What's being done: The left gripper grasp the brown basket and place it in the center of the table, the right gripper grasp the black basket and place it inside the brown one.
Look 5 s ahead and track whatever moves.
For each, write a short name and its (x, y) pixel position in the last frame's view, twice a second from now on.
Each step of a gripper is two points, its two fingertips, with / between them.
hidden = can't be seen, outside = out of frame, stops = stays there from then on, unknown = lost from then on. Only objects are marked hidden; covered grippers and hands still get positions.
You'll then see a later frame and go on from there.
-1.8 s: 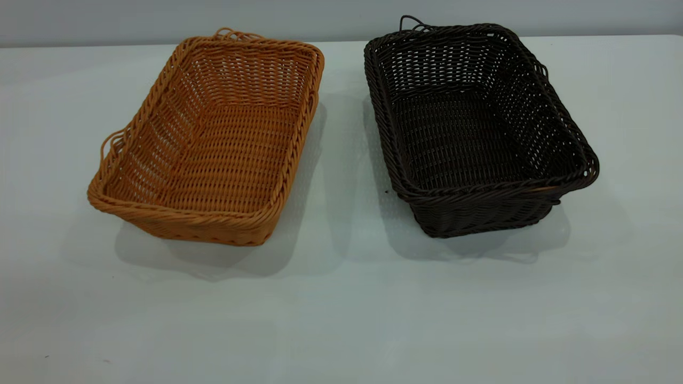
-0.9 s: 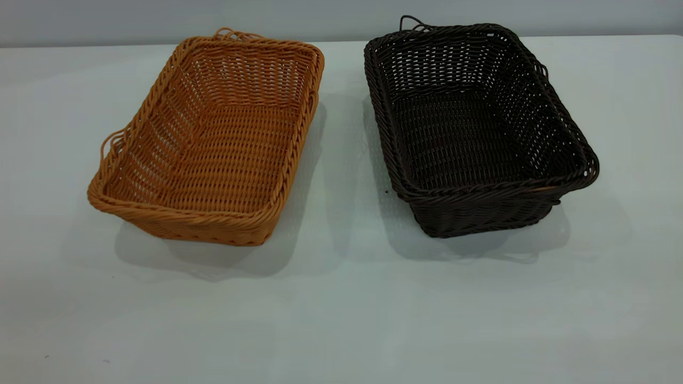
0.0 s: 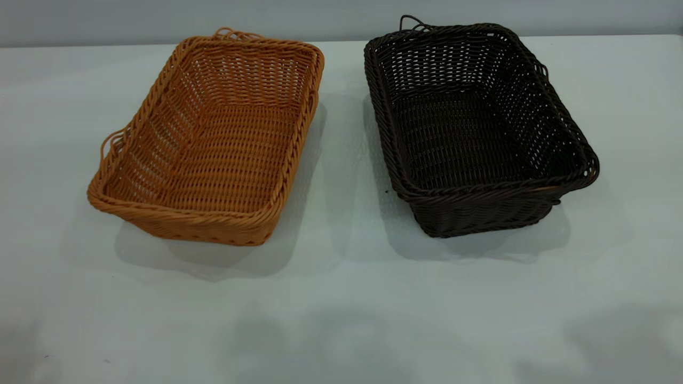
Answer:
brown wicker basket: (213, 143) (213, 143) (213, 143) (213, 143) (213, 143) (213, 143) (216, 142) (242, 158) (262, 170) (272, 177) (283, 183)
black wicker basket: (475, 129) (475, 129) (475, 129) (475, 129) (475, 129) (475, 129) (475, 124) (490, 61) (507, 20) (525, 13) (543, 5)
robot's left gripper: outside outside outside outside (68, 82)/(107, 84) (134, 119)/(169, 123) (156, 141)/(164, 142) (171, 124)/(176, 127) (277, 128)/(277, 134) (294, 129)/(293, 140) (305, 58)/(308, 94)
robot's right gripper: outside (441, 191)/(490, 248) (421, 166)/(447, 218) (462, 190)/(484, 238) (471, 170)/(490, 218) (470, 193)/(489, 238) (473, 211)/(479, 224) (529, 129)/(532, 136) (553, 64)/(558, 70) (571, 63)/(576, 69) (594, 19)/(598, 26)

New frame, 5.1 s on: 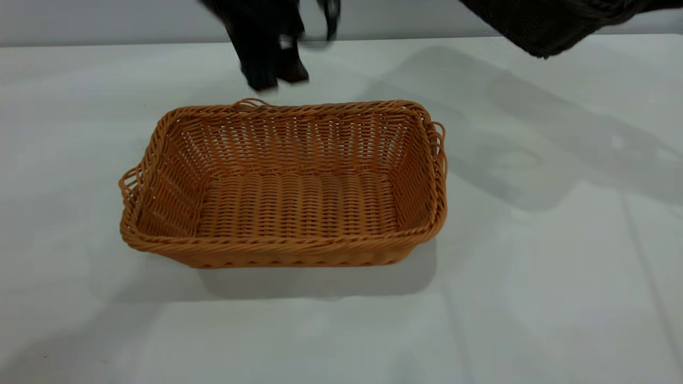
black wicker basket: (546, 4) (382, 56) (262, 105) (283, 146) (291, 160) stops
robot's left gripper: (302, 38)/(304, 75) outside outside outside outside outside outside outside outside outside outside
robot's right gripper: (593, 10)/(598, 17) (486, 53)/(492, 58) (411, 147)/(418, 150) (415, 170)/(426, 174) (401, 102)/(446, 111) outside outside outside outside outside outside

